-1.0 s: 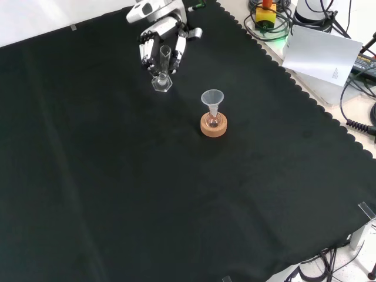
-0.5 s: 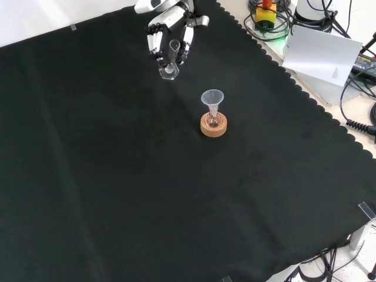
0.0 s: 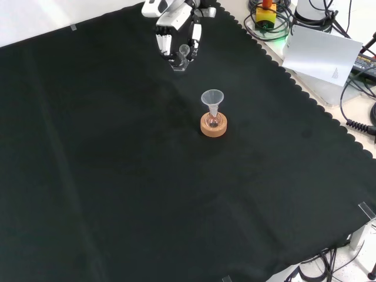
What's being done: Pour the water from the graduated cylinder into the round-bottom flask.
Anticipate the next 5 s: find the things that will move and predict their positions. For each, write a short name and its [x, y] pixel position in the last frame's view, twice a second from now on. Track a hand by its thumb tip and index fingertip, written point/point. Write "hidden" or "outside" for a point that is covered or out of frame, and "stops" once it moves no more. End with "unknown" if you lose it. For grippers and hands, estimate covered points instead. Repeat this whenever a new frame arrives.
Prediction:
clear graduated cylinder: [182, 57] [190, 57] [197, 58] [200, 61] [203, 66] [205, 70] [207, 73] [209, 77] [207, 73] stops
white five-fingered robot hand: [191, 59]/[175, 61] [200, 58]/[184, 63] [208, 60]/[191, 67] [212, 63]/[195, 73] [214, 66]/[199, 79] [216, 69]/[200, 82] [217, 70]/[202, 84] [218, 72]/[203, 87] [216, 68]/[201, 83] stops

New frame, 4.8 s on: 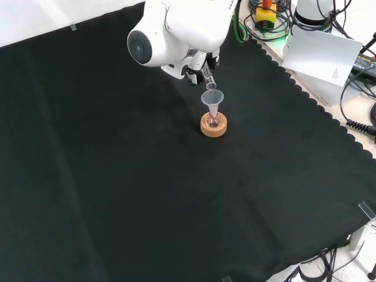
clear graduated cylinder: [206, 72] [211, 74] [210, 72] [210, 69] [209, 68] [210, 70] [209, 73] [210, 74] [210, 75] [212, 77] [213, 78]
white five-fingered robot hand: [214, 66]/[200, 82] [219, 68]/[205, 83] [219, 65]/[204, 80] [217, 62]/[203, 78] [217, 61]/[203, 77] [217, 63]/[203, 78] [216, 65]/[203, 80] [217, 66]/[204, 81] [217, 66]/[205, 82] [219, 69]/[206, 84] [221, 71]/[207, 86]

